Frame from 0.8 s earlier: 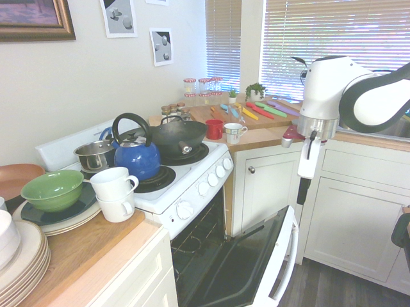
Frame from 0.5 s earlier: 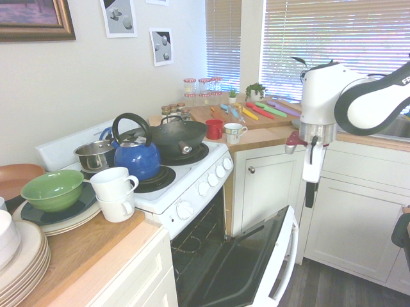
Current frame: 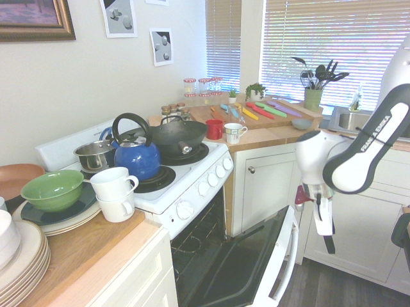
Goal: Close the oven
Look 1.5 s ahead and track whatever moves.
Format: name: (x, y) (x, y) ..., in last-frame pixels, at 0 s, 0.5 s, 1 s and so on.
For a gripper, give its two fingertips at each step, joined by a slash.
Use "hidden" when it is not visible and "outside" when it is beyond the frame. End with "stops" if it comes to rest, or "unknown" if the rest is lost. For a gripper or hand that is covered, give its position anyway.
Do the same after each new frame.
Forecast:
white oven door with glass window: (245, 266) (244, 266) (241, 264) (232, 259)
gripper: (290, 283)/(278, 303) outside outside (218, 280)/(201, 294)

